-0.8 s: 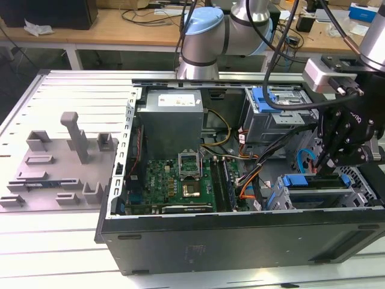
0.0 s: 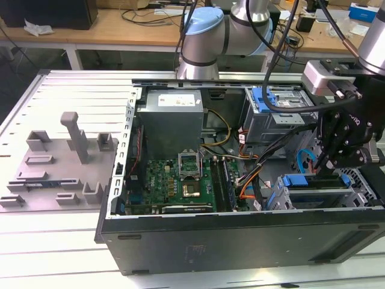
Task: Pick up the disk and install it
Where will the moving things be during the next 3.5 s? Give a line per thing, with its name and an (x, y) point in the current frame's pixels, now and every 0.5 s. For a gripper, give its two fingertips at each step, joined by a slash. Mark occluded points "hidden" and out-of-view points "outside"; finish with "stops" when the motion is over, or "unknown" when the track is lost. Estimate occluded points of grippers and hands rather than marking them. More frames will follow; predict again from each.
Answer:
gripper: (322, 170)/(323, 172) (321, 171)/(323, 174) (320, 172)/(322, 175) (319, 173)/(321, 177) (318, 169)/(323, 179) (323, 163)/(328, 171) (330, 160)/(330, 161) (331, 160)/(331, 160)

